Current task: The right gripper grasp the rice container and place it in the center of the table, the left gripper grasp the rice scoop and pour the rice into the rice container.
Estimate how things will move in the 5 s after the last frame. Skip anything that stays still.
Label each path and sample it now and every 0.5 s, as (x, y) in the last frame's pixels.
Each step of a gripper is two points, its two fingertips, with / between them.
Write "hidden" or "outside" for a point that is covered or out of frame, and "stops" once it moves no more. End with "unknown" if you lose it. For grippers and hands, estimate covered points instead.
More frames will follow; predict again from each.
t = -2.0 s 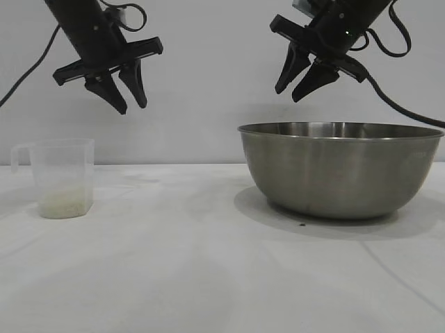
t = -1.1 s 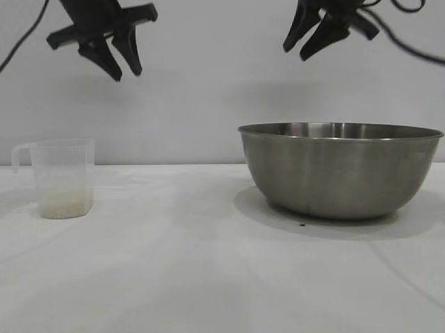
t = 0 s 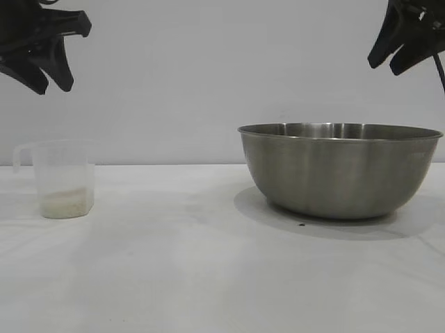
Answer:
stainless steel bowl: (340, 169) (340, 169) (343, 168) (315, 173) (271, 193) (262, 196) stops
clear plastic measuring cup: (61, 178) (61, 178) (61, 178) (61, 178) (61, 178) (61, 178) (61, 178) (61, 178) (61, 178) (67, 178) (73, 178)
left gripper: (42, 93)/(68, 90) (43, 96)/(66, 94) (43, 96)/(65, 94) (42, 96)/(65, 94) (27, 87)/(49, 86) outside (0, 158)/(3, 139) (9, 166)/(13, 142) (14, 184)/(18, 160) (33, 167)/(39, 147) (40, 190)/(47, 173)
right gripper: (372, 67)/(395, 74) (420, 95)/(437, 100) (428, 128)/(442, 133) (396, 150)/(409, 155) (349, 148)/(368, 148) (321, 53)/(344, 62) outside outside outside outside outside

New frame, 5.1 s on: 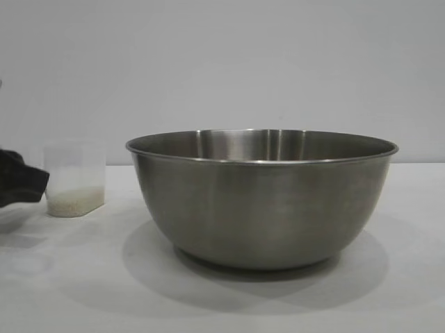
clear plastic measuring cup: (74, 178) (79, 178) (88, 178) (94, 178) (106, 137) (143, 101) (191, 91) (223, 78) (225, 63) (209, 68) (160, 109)
left gripper: (41, 195)/(47, 179) (51, 193)/(59, 181) (62, 185)/(70, 175) (69, 172)/(77, 165) (79, 130)/(88, 116) (130, 85)/(139, 68) (205, 57)/(213, 43) (255, 32)/(261, 22) (259, 16)/(263, 8) (236, 24)/(240, 18) (168, 75)/(173, 67)

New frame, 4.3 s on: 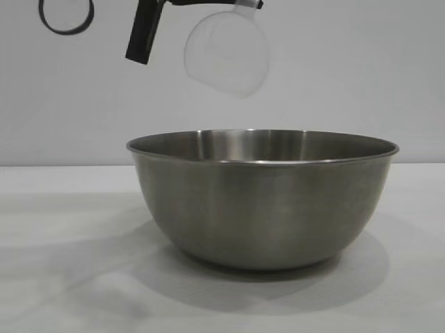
clear plastic measuring cup: (227, 53) (178, 94) (129, 135) (89, 172) (92, 176) stops
left gripper: (261, 5)/(264, 0) (192, 57)/(197, 50) (124, 108)/(130, 99) (67, 154)/(76, 143) (38, 197)/(45, 187) (31, 132)/(26, 108) outside outside outside outside outside

